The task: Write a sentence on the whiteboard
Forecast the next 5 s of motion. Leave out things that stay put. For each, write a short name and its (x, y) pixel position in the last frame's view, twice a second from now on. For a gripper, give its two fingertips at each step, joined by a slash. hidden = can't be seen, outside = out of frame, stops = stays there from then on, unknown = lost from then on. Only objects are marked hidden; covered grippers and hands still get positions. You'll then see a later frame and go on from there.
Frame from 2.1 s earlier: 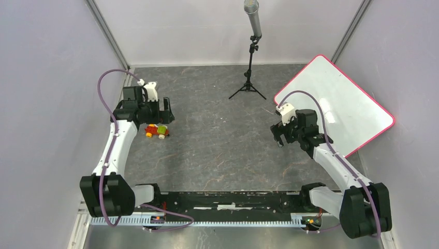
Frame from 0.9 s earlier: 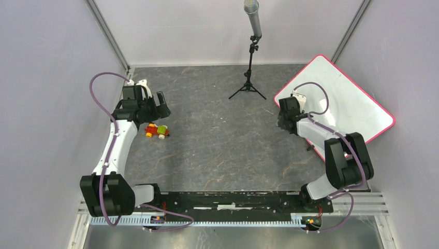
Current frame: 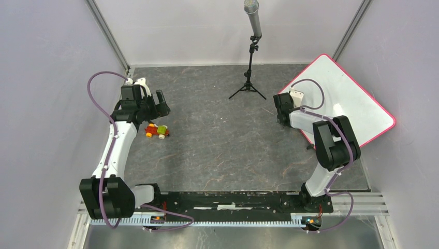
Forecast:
red-framed whiteboard: (333, 109) (334, 109) (335, 111) (335, 111) (335, 110) (333, 109) (299, 104) (273, 104) (261, 107) stops
robot's right gripper: (286, 120)/(293, 122) (289, 120)/(293, 121) (290, 126)/(294, 127) (289, 125)/(295, 127) (288, 122)/(295, 124) (288, 122)/(292, 123) (265, 133)/(269, 132) (260, 145)/(263, 143) (253, 158)/(261, 146) (277, 144)/(286, 138) (287, 139)/(295, 135)

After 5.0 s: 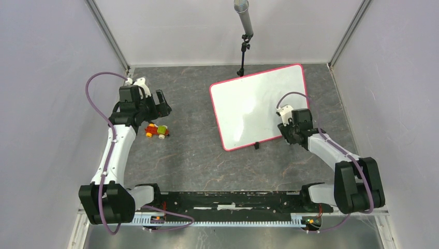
red-framed whiteboard: (261, 107) (250, 111) (228, 131) (221, 139) stops
black marker cap: (151, 122) (151, 122) (151, 122) (151, 122) (151, 122) (151, 122) (151, 122) (151, 122) (152, 122) (157, 119) (166, 115)
robot's left gripper: (153, 113)/(170, 109) (153, 113)/(170, 108) (152, 110)/(169, 105) (151, 103)/(168, 98) (151, 103)/(168, 97) (147, 101)/(165, 100) (134, 120)/(151, 123) (141, 109)/(147, 110) (141, 120)/(146, 120) (154, 118)/(158, 119) (158, 110)/(167, 110)
robot's right gripper: (287, 138)/(294, 134) (284, 135)/(284, 135) (263, 147)/(263, 147) (260, 155)/(260, 155) (256, 162)/(259, 159) (251, 171)/(259, 158) (252, 150)/(259, 130) (255, 148)/(263, 130) stops

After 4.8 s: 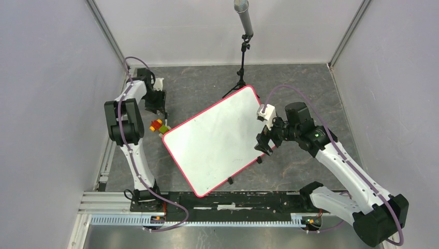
white marker: (166, 124) (166, 123) (166, 117) (162, 101) (164, 70) (175, 65) (179, 68) (196, 77) (212, 114) (219, 132) (221, 132)
black marker cap: (165, 116) (166, 115) (166, 108) (162, 90) (157, 55) (165, 49) (168, 54) (185, 68) (201, 112) (208, 132) (210, 132)
robot's left gripper: (157, 112)/(165, 113) (162, 112)/(169, 112) (165, 115)/(167, 115) (164, 90)/(164, 90) (153, 49)/(154, 49) (166, 46)/(166, 46) (169, 53)/(169, 53) (173, 61)/(176, 61) (188, 96)/(194, 104) (205, 131)/(208, 138) (211, 133)/(212, 135)
robot's right gripper: (255, 147)/(263, 129) (254, 143)/(264, 127) (254, 139)/(266, 124) (253, 129)/(264, 112) (242, 109)/(252, 90) (198, 96)/(203, 75) (182, 84)/(188, 72) (197, 84)/(197, 84) (223, 117)/(223, 117) (230, 134)/(230, 134) (230, 133)/(230, 133)

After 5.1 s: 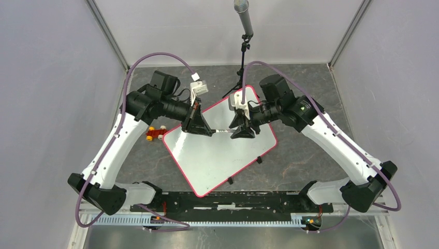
white marker: (221, 131) (222, 124) (223, 119) (223, 117) (223, 122) (223, 122) (223, 122) (226, 120) (241, 103) (250, 105) (257, 107)
black marker cap: (210, 131) (211, 125) (212, 122) (213, 120) (213, 124) (213, 123) (213, 123) (210, 122) (184, 113) (165, 112) (149, 112)
robot's left gripper: (212, 133)/(212, 133) (211, 118)/(211, 118) (213, 117)/(213, 117) (215, 121)/(215, 121) (215, 125)/(215, 125) (215, 125)/(215, 125) (215, 125)/(215, 125) (215, 124)/(215, 124) (183, 112)/(183, 112) (152, 106)/(152, 106) (151, 114)/(151, 114)
robot's right gripper: (231, 136)/(230, 127) (233, 127)/(233, 111) (230, 117)/(228, 109) (226, 119)/(226, 114) (225, 123)/(225, 118) (225, 124)/(224, 119) (225, 123)/(225, 120) (226, 120)/(226, 120) (248, 102)/(248, 102) (258, 105)/(258, 105) (262, 107)/(262, 106)

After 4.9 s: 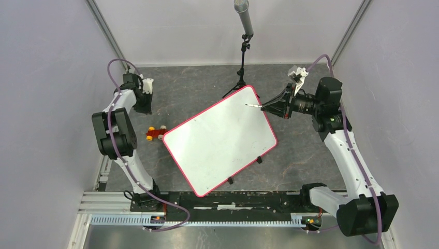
white marker: (257, 106) (259, 111) (259, 112) (282, 104) (309, 96) (316, 97) stops
black marker cap: (149, 111) (152, 117) (153, 122) stops
robot's left gripper: (150, 113)/(150, 113) (152, 118)/(153, 118) (148, 115)/(154, 116) (153, 69)/(164, 76) (232, 133)/(229, 145) (246, 163)/(240, 170) (236, 179)/(229, 186) (233, 180)/(228, 185) (232, 181)/(230, 183) (232, 182)/(230, 183) (237, 185)/(235, 186)
robot's right gripper: (262, 107)/(262, 106) (263, 112)/(263, 111) (263, 112)/(264, 111) (281, 102)/(282, 101) (312, 97)/(313, 97) (320, 98)/(321, 97) stops

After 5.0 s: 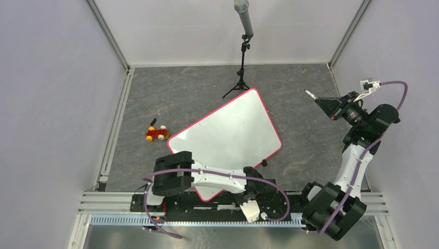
red-framed whiteboard: (224, 144) (225, 145) (226, 145) (226, 145) (226, 145) (226, 145) (226, 145) (229, 144) (234, 142) (238, 142) (240, 142)
white marker: (314, 97) (310, 94) (303, 89) (285, 90) (264, 101) (247, 118) (240, 125) (239, 128) (238, 130) (232, 133) (222, 134)
robot's left gripper: (237, 186)/(235, 187) (245, 185)/(236, 189) (262, 180)/(246, 194) (235, 115)/(239, 136) (179, 102)/(193, 110) (185, 113)/(195, 118) (197, 118)/(203, 120) (215, 121)/(215, 121) (223, 118)/(223, 118) (231, 117)/(231, 117) (202, 103)/(211, 109)
robot's right gripper: (317, 99)/(318, 99) (314, 99)/(315, 99) (306, 89)/(306, 89) (295, 82)/(295, 82) (267, 100)/(267, 99) (245, 122)/(245, 120) (241, 126)/(241, 125) (242, 128)/(242, 127) (241, 129)/(241, 128) (237, 132)/(237, 131) (227, 133)/(227, 131)

